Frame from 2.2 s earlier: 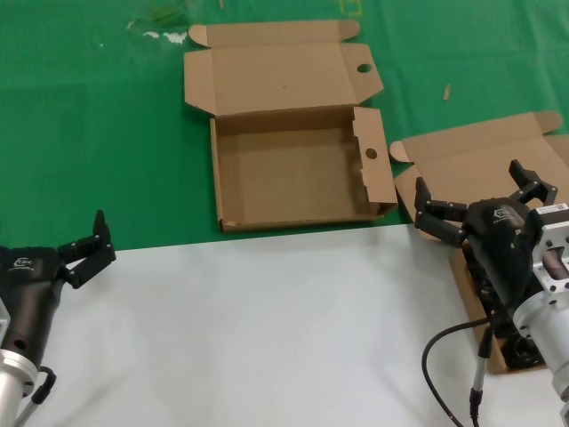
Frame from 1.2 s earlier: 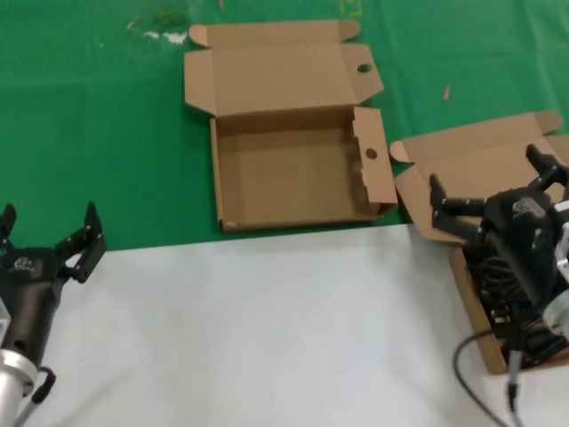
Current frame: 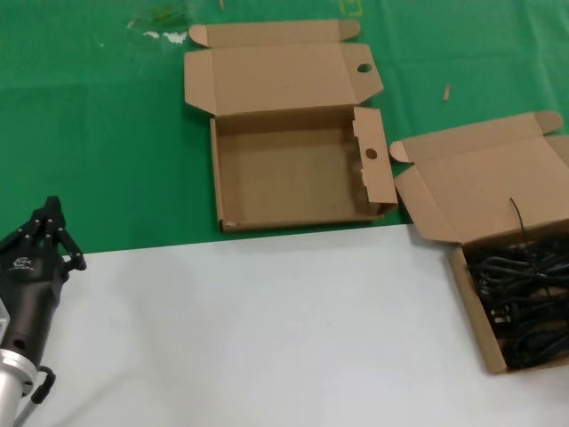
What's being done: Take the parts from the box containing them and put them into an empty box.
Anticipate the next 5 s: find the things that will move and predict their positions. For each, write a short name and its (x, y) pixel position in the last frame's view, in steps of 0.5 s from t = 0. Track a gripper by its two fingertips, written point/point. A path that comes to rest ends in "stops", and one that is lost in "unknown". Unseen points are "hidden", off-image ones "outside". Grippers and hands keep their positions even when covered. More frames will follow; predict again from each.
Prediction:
bundled black power cable: (532, 268) (531, 269) (527, 251) (521, 228) (453, 195) (343, 154) (300, 160) (286, 166) stops
robot's right gripper: outside/(556, 256) (547, 325)/(539, 253) (524, 289)/(521, 246) (518, 260)/(517, 242) (436, 165)/(436, 151) (315, 148)/(315, 134) (285, 171)/(284, 158) (276, 162)/(277, 141) (283, 100)/(300, 48) (286, 101)/(329, 20) (293, 113)/(355, 35)

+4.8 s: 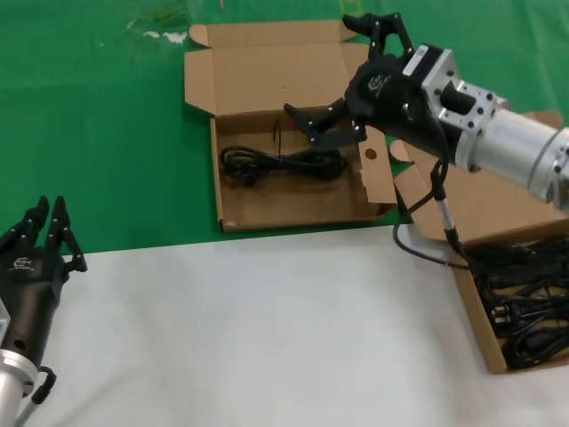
robot's left gripper: (46, 198)/(55, 198) (33, 200)/(67, 200) (12, 206)/(84, 205) outside/(93, 210) outside/(96, 211) stops
robot's right gripper: (288, 108)/(342, 28) (304, 119)/(375, 50) (335, 133)/(416, 82) (378, 156)/(465, 123) (421, 183)/(511, 166) stops

